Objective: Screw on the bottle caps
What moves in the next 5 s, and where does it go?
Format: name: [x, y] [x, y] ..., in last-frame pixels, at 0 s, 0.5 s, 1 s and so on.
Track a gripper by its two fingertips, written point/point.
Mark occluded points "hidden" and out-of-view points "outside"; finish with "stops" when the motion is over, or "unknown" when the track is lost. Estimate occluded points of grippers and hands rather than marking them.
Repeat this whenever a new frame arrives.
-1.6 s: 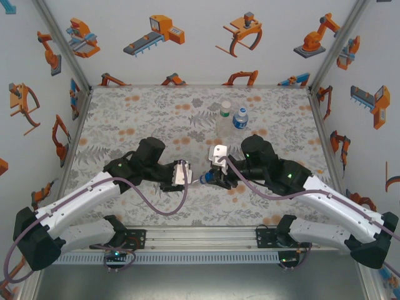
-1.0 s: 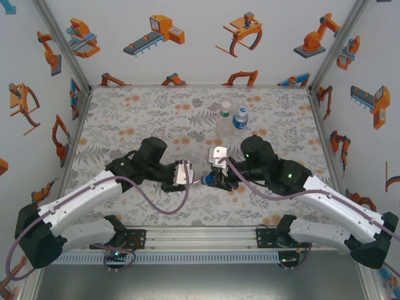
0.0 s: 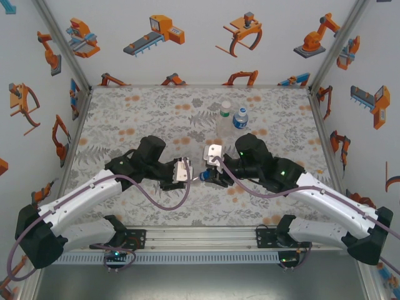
clear plastic bottle: [182, 178] [182, 176] [183, 174] [183, 172] [181, 163] [179, 154] [178, 147] [177, 140] stops
blue bottle cap: [206, 175] [208, 175] [210, 174] [212, 174] hidden hidden hidden [216, 191] stops
robot's left gripper: [193, 174]/[192, 186] [193, 173]/[192, 185] [196, 170]/[195, 182] [196, 172]/[194, 183] [195, 171]/[194, 183] [186, 149]/[188, 160] [178, 136]/[184, 145] stops
robot's right gripper: [199, 176]/[200, 167] [200, 175]/[200, 166] [203, 172]/[204, 162] [203, 174]/[204, 164] [204, 173]/[205, 163] [214, 172]/[219, 167] [213, 187]/[220, 185] [210, 184]/[219, 182] [210, 181]/[218, 179] stops

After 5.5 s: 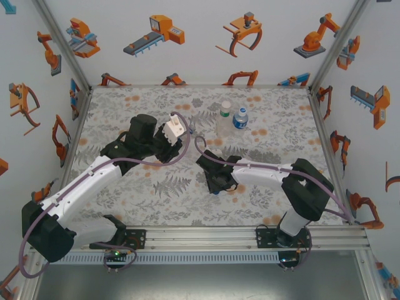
clear plastic bottle: [177, 140] [178, 150] [179, 160] [181, 169] [181, 174] stops
blue bottle cap: [216, 191] [216, 183] [217, 175] [218, 167] [211, 173] [209, 172] [208, 173] [207, 173] [207, 174] stops
robot's left gripper: [178, 137]/[184, 146] [179, 137]/[185, 147] [185, 146]/[189, 156] [192, 164]/[192, 176] [193, 169]/[192, 182] [194, 170]/[192, 182] [194, 170]/[192, 183] [193, 171]/[192, 183] [193, 172]/[192, 184] stops
robot's right gripper: [209, 181]/[217, 180] [210, 180]/[216, 179] [214, 162]/[221, 159] [213, 165]/[216, 157] [206, 174]/[207, 165] [204, 174]/[205, 164] [202, 174]/[204, 165] [202, 175]/[203, 166] [202, 177]/[203, 167] [201, 180]/[201, 171] [199, 176]/[200, 167]

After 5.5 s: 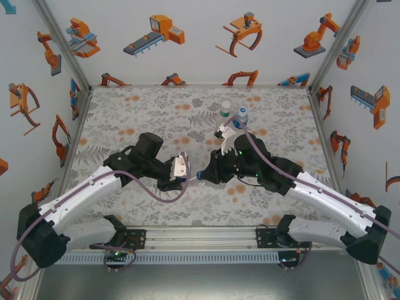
robot's right gripper: [200, 164]/[205, 161] [205, 161]/[210, 165] [206, 153]/[217, 158] [208, 156]/[218, 146] [206, 180]/[205, 165] [203, 178]/[202, 168] [202, 172]/[204, 163] [207, 156]/[212, 158] [212, 150]/[220, 154] [208, 159]/[215, 146] [208, 179]/[206, 163]

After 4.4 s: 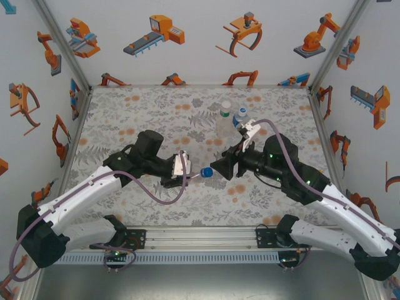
robot's right gripper: [212, 153]/[221, 145] [208, 178]/[207, 162] [203, 180]/[202, 166] [202, 178]/[201, 169] [200, 167]/[204, 161] [206, 156]/[211, 159] [210, 148]/[221, 145] [204, 174]/[206, 157] [203, 177]/[203, 164] [202, 178]/[202, 165] [201, 173]/[202, 164]

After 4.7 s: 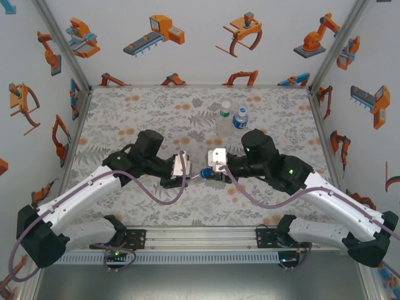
robot's right gripper: [201, 176]/[201, 167] [202, 163]/[206, 157] [208, 155]/[213, 159] [210, 149]/[219, 146] [205, 176]/[206, 161] [202, 180]/[200, 166] [201, 178]/[199, 168] [201, 163]/[205, 158] [207, 155]/[212, 159] [210, 146]/[220, 142] [207, 177]/[208, 160]

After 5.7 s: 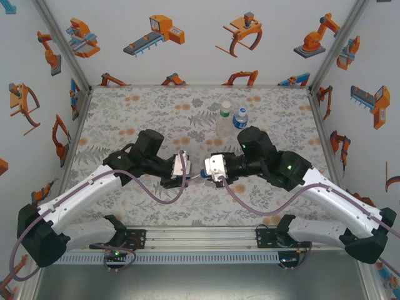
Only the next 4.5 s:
robot's right gripper: [202, 180]/[200, 167] [201, 179]/[200, 169] [204, 160]/[209, 158] [208, 156]/[213, 159] [207, 153]/[213, 147] [203, 176]/[203, 163] [204, 181]/[202, 168] [202, 181]/[200, 168] [201, 178]/[200, 169] [205, 158]/[211, 158]

